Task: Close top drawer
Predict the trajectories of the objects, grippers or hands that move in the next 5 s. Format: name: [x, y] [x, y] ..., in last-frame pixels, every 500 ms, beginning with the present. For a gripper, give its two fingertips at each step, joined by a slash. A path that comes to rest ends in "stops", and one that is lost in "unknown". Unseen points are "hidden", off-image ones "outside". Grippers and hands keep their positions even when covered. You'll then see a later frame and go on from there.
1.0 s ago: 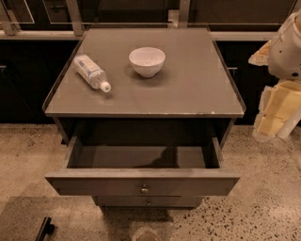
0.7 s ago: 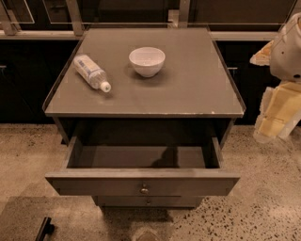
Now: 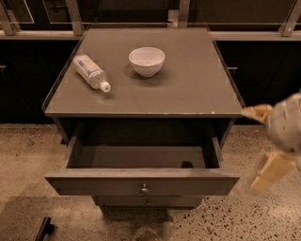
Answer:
gray top drawer: [143, 160] [143, 160] [143, 160] [143, 160] [143, 160] [144, 158] [144, 153] [144, 150] [144, 150] [144, 147] [144, 143]
robot gripper with yellow fingers: [242, 112]/[252, 191] [233, 161]/[237, 223] [225, 186]/[228, 218] [224, 197]/[226, 204] [219, 197]/[221, 202] [214, 193]/[215, 198] [212, 183]/[213, 188] [210, 177]/[211, 181] [209, 176]/[210, 180] [204, 167]/[205, 170] [201, 157]/[202, 161]

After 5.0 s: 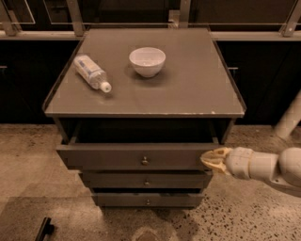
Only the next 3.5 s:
robot gripper with yellow fingers: [201, 157]/[202, 161] [201, 154]/[202, 157] [198, 148]/[199, 152] [209, 155]/[209, 158] [219, 161]/[219, 165] [223, 163]/[223, 167] [226, 158]/[221, 172] [229, 153]/[219, 178]

